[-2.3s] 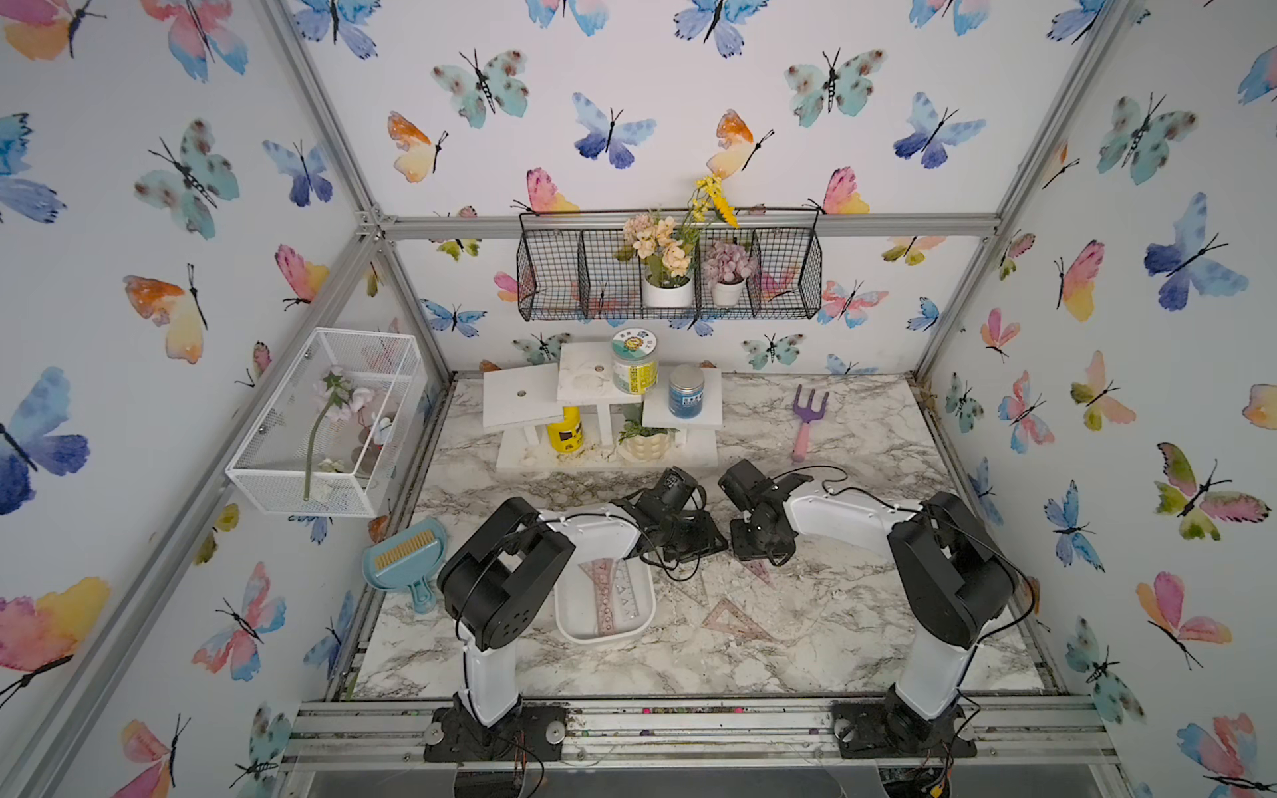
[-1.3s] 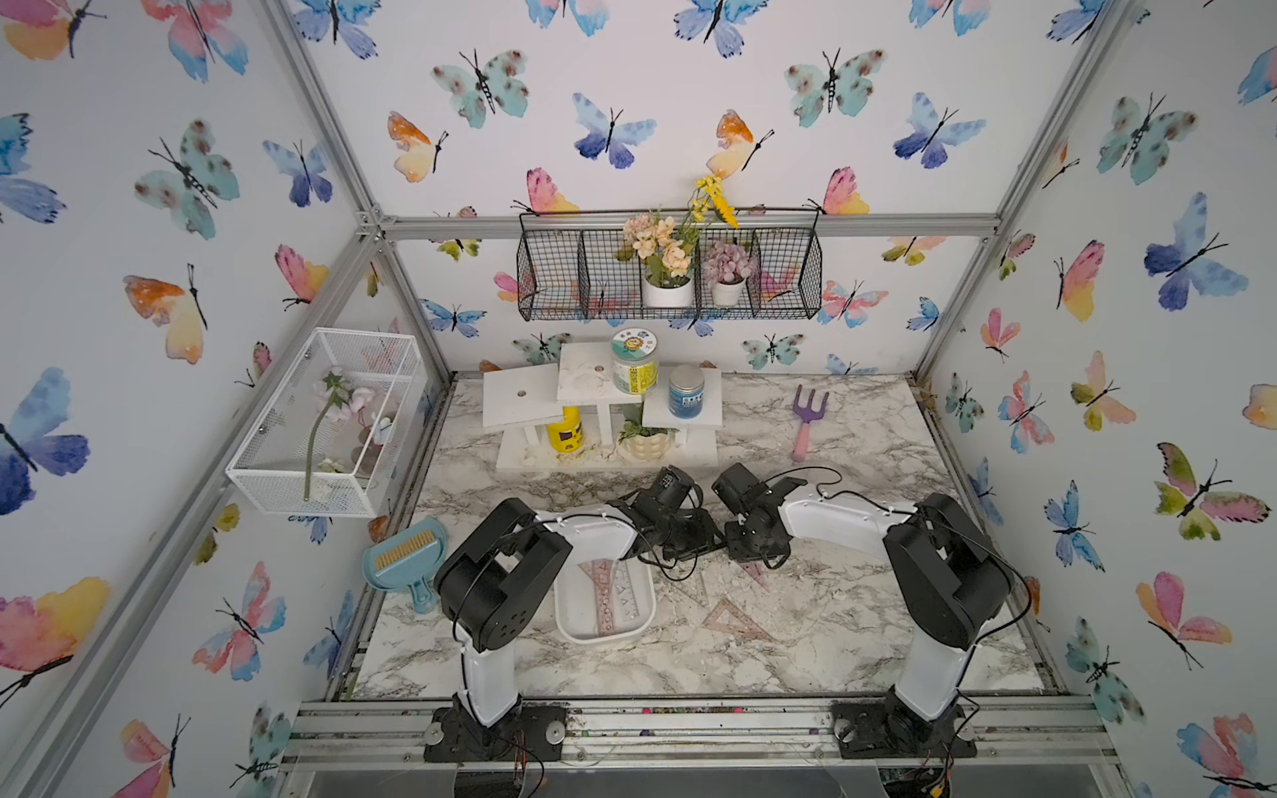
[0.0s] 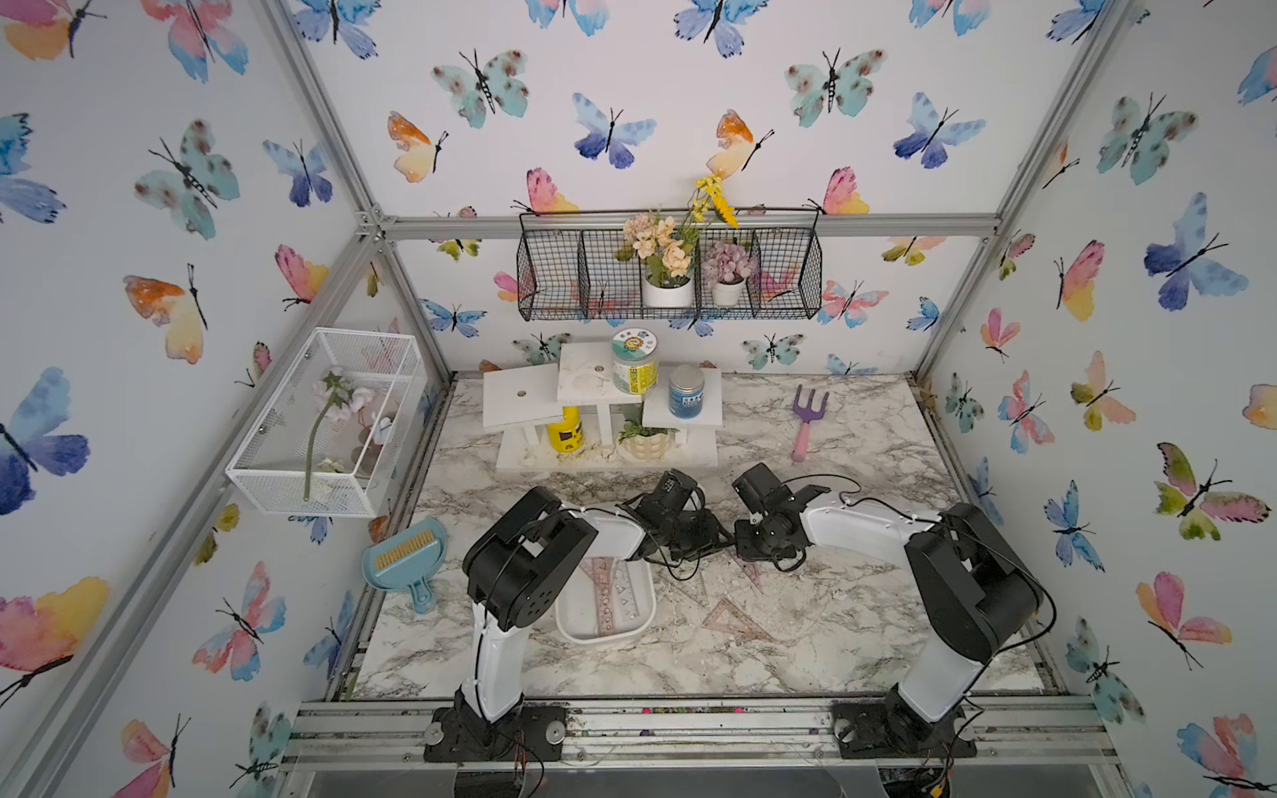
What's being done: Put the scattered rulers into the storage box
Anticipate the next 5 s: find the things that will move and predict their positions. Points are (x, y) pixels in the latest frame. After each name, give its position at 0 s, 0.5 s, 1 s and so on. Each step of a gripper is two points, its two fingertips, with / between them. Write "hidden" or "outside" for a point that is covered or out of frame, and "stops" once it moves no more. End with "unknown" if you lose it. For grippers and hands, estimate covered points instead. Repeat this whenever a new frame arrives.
left gripper: (732, 547)/(730, 539) (730, 547)/(728, 539) (736, 544)/(734, 535) (740, 543)/(738, 533) (726, 541)/(724, 533) (721, 540)/(719, 532) (726, 540)/(724, 532) (731, 542)/(729, 534) (735, 539)/(733, 531) (738, 529)/(736, 521) (734, 517)/(732, 509)

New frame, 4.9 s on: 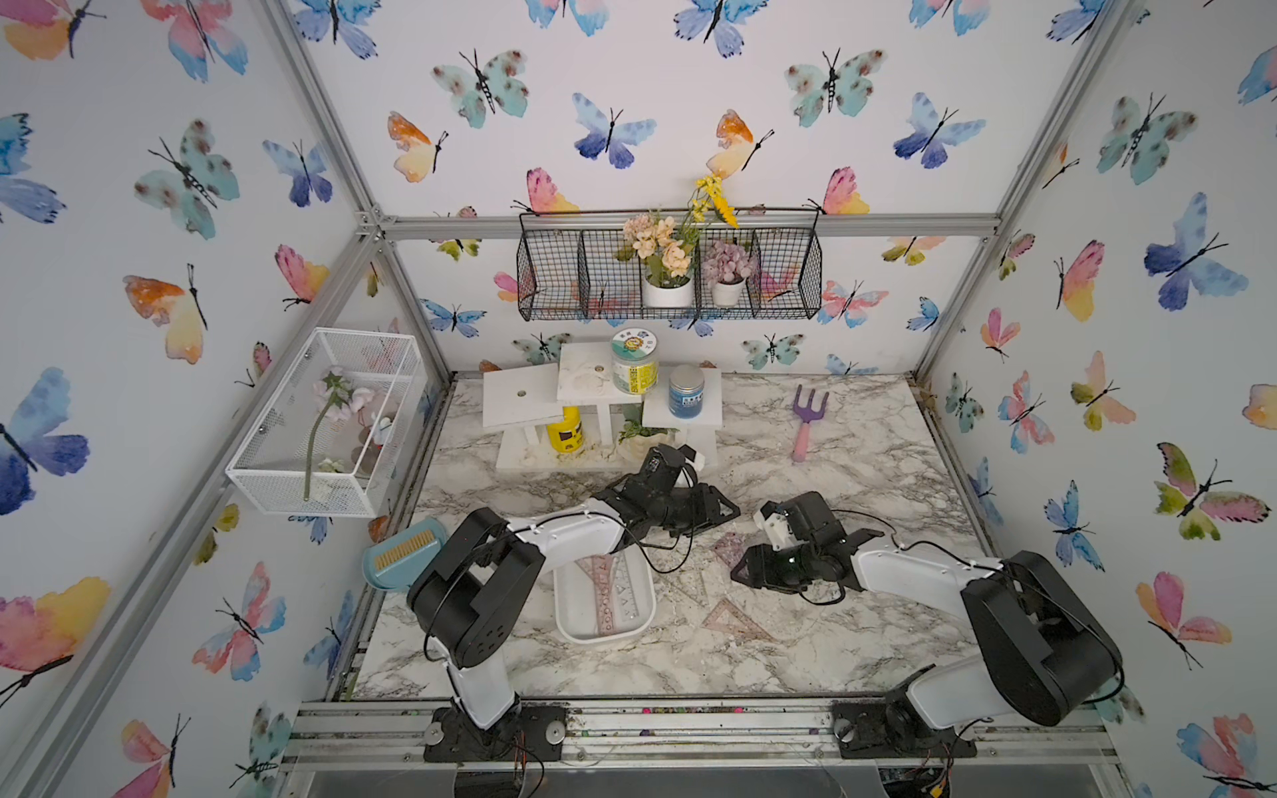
left gripper: (738, 515)/(736, 507) (718, 527)/(716, 519) (698, 538)/(696, 530) (694, 540)/(692, 532) (694, 548)/(692, 540) (708, 552)/(706, 544) (714, 548)/(712, 540) (714, 537)/(712, 529) (714, 527)/(712, 519) (718, 529)/(716, 521) (730, 547)/(728, 539)
right gripper: (732, 579)/(730, 571) (744, 547)/(742, 539) (733, 555)/(729, 544) (727, 557)/(724, 545) (725, 557)/(721, 545) (729, 558)/(726, 546) (734, 555)/(732, 543) (729, 556)/(727, 544) (724, 559)/(720, 547) (726, 561)/(722, 549) (740, 557)/(738, 545)

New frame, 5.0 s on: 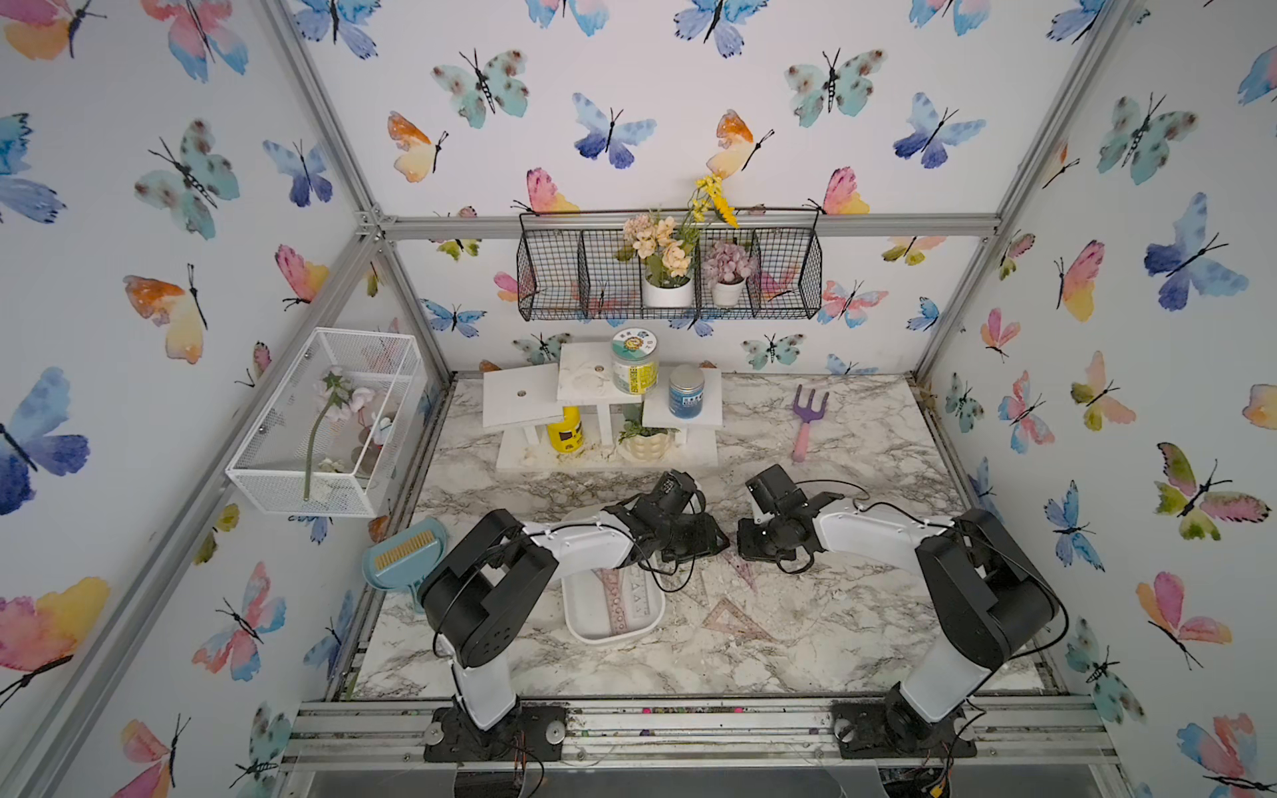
left gripper: (730, 547)/(728, 539) (729, 550)/(727, 542) (725, 552)/(723, 544) (722, 547)/(720, 539) (722, 545)/(720, 537) (722, 542)/(720, 534) (716, 535)/(714, 527) (705, 529)/(703, 521) (702, 531)/(700, 523) (704, 533)/(702, 525) (713, 537)/(711, 529)

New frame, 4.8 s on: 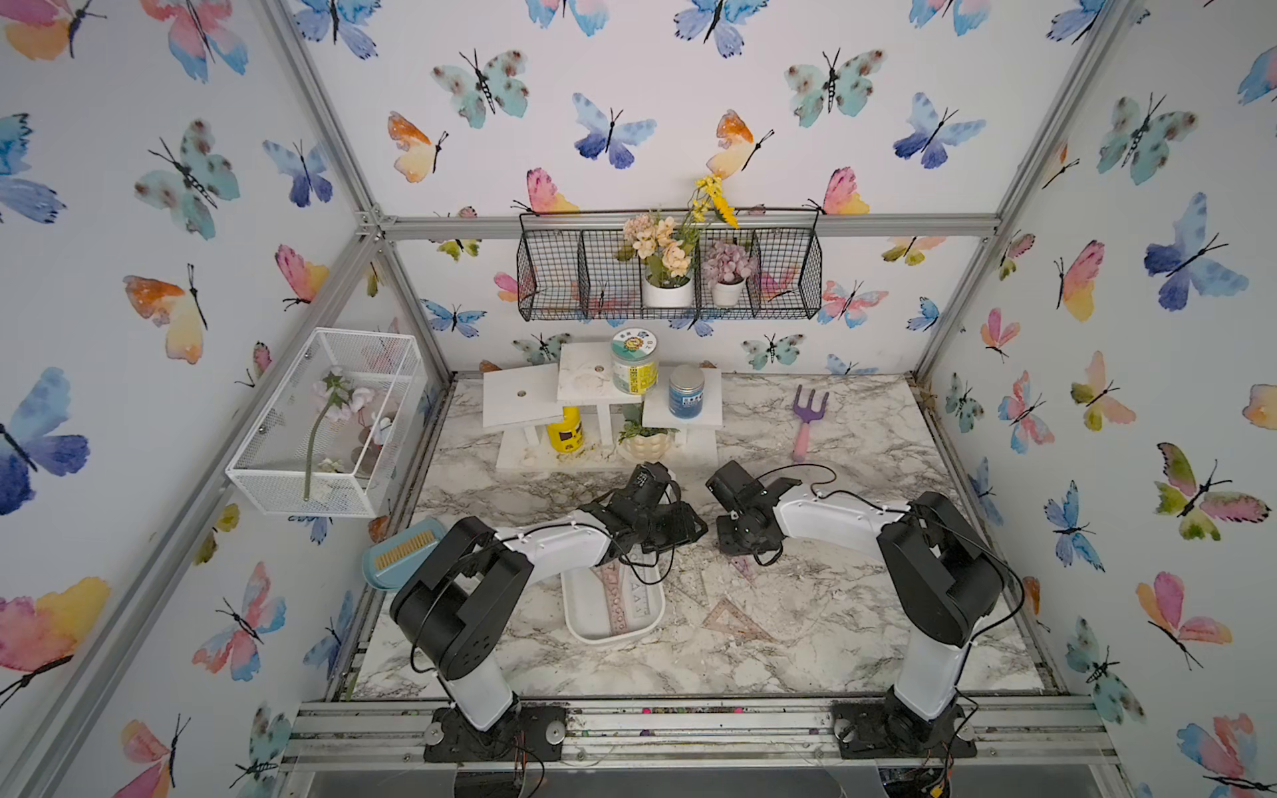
pink triangle ruler: (738, 557) (736, 555) (736, 554) (736, 553) (735, 551) (733, 550) (733, 549) (735, 551) (737, 554) (753, 555) (785, 557)
left gripper: (708, 533)/(706, 525) (720, 543)/(718, 535) (724, 544)/(722, 536) (728, 545)/(726, 537) (729, 541)/(727, 533) (730, 538)/(728, 530) (728, 533)/(727, 525) (716, 527)/(718, 515) (705, 521)/(710, 505) (708, 520)/(714, 503) (738, 528)/(746, 512)
right gripper: (724, 555)/(720, 543) (730, 553)/(726, 541) (731, 552)/(727, 540) (732, 551)/(728, 539) (744, 553)/(740, 541) (755, 556)/(753, 543) (761, 558)/(759, 545) (747, 558)/(744, 545) (732, 557)/(728, 545) (740, 561)/(736, 549) (774, 559)/(770, 547)

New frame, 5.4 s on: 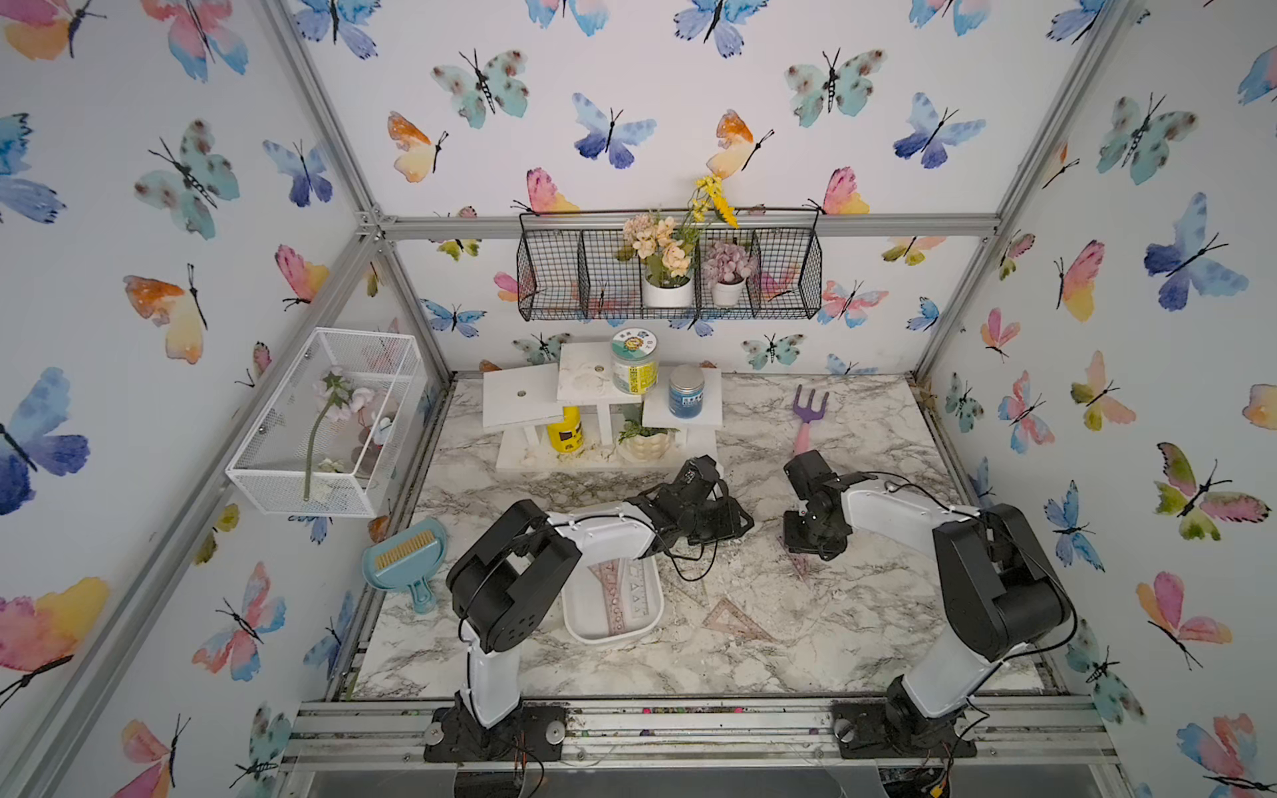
left gripper: (746, 533)/(754, 519) (748, 532)/(756, 518) (750, 531)/(758, 517) (749, 532)/(757, 518) (747, 533)/(755, 519) (744, 535)/(752, 521) (745, 535)/(753, 521) (749, 536)/(755, 524) (760, 539)/(766, 528) (775, 543)/(779, 533) (780, 545)/(784, 535)

